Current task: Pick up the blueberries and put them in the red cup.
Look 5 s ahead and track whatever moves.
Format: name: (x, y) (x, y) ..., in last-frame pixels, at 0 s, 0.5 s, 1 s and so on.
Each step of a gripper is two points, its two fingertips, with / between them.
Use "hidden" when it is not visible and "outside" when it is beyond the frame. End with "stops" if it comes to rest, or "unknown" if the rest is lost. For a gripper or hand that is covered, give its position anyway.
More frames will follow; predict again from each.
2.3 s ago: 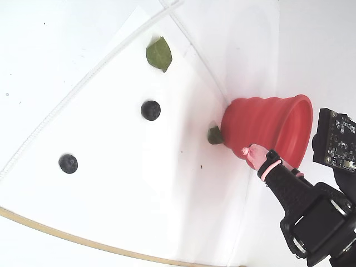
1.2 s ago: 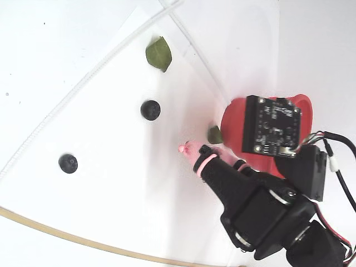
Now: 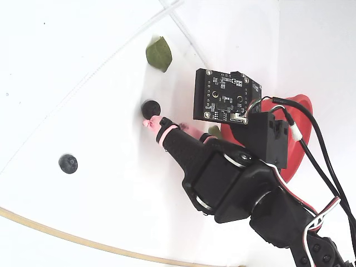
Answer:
dark blueberry: (151, 110) (151, 110) (151, 110) (151, 110) (151, 110) (151, 110) (152, 110) (152, 111) (160, 114) (184, 116) (216, 118)
black gripper with pink fingertips: (146, 123)/(181, 126) (140, 113)/(175, 118) (129, 110)/(166, 114) (128, 105)/(163, 110) (131, 102)/(165, 108) (131, 104)/(165, 110) (131, 106)/(164, 111) (131, 108)/(163, 112) (139, 112)/(170, 115) (163, 114)/(191, 117) (196, 114)/(221, 118)

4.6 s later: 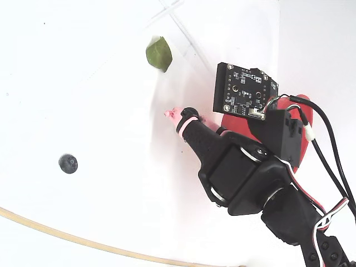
dark blueberry: (189, 116) (220, 119) (240, 125) (256, 131) (288, 133) (293, 143) hidden hidden hidden hidden hidden
black gripper with pink fingertips: (168, 114)/(196, 118) (200, 115)/(225, 119) (221, 120)/(243, 125) (238, 126)/(257, 132) (273, 126)/(288, 135) (279, 135)/(293, 144) (305, 136)/(314, 147) (309, 143)/(317, 155) (304, 148)/(312, 161) (303, 145)/(311, 161) (305, 137)/(313, 160)

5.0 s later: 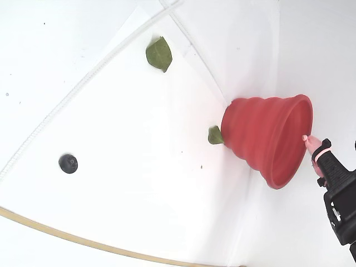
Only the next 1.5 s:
black gripper with pink fingertips: (305, 137)/(313, 160) (320, 145)/(322, 167) (333, 159)/(331, 181) (345, 163)/(341, 185)

